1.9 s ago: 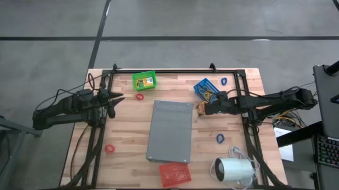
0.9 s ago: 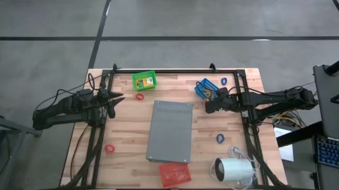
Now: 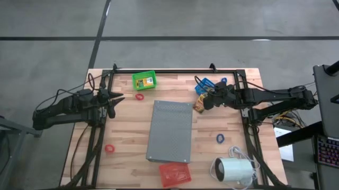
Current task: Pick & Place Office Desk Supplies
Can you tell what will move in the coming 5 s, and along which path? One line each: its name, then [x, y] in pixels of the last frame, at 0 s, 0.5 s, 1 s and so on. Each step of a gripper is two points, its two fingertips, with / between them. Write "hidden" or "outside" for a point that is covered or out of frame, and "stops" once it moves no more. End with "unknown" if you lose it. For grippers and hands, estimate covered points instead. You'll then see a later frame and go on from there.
robot's right gripper: [209, 93]/[209, 93] [210, 97]/[210, 97] [210, 103]/[212, 103] [208, 106]/[211, 107] [207, 108]/[211, 109] [206, 107]/[210, 108] [204, 105]/[208, 106] [203, 103]/[206, 104] [203, 104]/[205, 104] stops

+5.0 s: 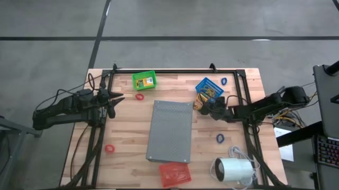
yellow snack packet: [201, 101] [203, 95] [202, 83] [186, 77] [171, 71] [162, 71] [150, 65] [144, 62] [148, 63] [150, 64] [147, 69]
robot's right gripper: [203, 102]/[203, 102] [204, 97]/[205, 97] [205, 86]/[206, 86] [194, 78]/[195, 78] [175, 70]/[175, 70] [166, 70]/[166, 70] [151, 63]/[152, 63] [147, 62]/[147, 62] [152, 64]/[153, 64] [154, 68]/[154, 69] [151, 69]/[152, 70]

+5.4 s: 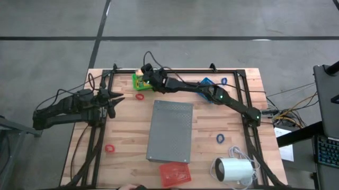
yellow snack packet: [144, 74] [145, 78] [145, 80] stops
robot's right gripper: [147, 72]/[147, 73] [147, 75]/[148, 76] [148, 79]/[148, 80] [148, 79]/[148, 80] [147, 79]/[148, 81] [146, 80]/[147, 82] [147, 80]/[148, 81] [147, 78]/[148, 79] [145, 70]/[147, 71] [147, 66]/[149, 67] [154, 70]/[156, 69]

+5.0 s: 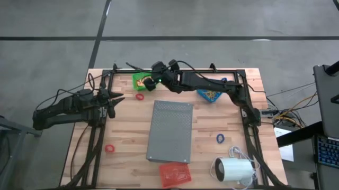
robot's right gripper: [154, 70]/[156, 69] [158, 79]/[160, 77] [176, 92]/[176, 89] [191, 92]/[192, 90] [196, 96]/[197, 94] [196, 94]/[197, 92] [194, 100]/[195, 98] [204, 110]/[205, 108] [221, 118]/[223, 118] [223, 128]/[226, 126] [220, 137]/[224, 134]

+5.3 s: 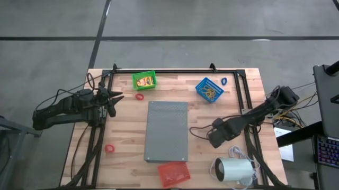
dark blue hair tie: hidden hidden hidden hidden hidden [213, 127] [204, 122] [193, 131] [185, 149] [183, 159] [180, 169]
robot's right gripper: [221, 137]/[225, 135] [222, 136]/[225, 134] [221, 137]/[224, 135] [222, 136]/[223, 136] [220, 135]/[221, 134] [215, 125]/[215, 125] [204, 120]/[205, 119] [194, 128]/[194, 127] [185, 147]/[185, 146] [182, 165]/[182, 164] [181, 170]/[181, 169]

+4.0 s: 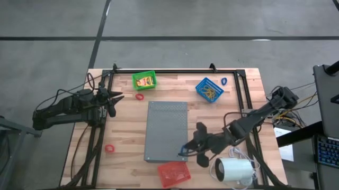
dark blue hair tie: [185, 149] [183, 159] [180, 169] [180, 173] [180, 173] [180, 173] hidden [177, 173] stops
robot's right gripper: [185, 147]/[185, 146] [182, 165]/[182, 164] [181, 170]/[181, 169] [180, 171]/[180, 170] [180, 170]/[180, 170] [180, 171]/[180, 170] [180, 172]/[181, 169] [176, 176]/[176, 173] [185, 163]/[185, 159] [194, 144]/[195, 140] [201, 118]/[203, 114]

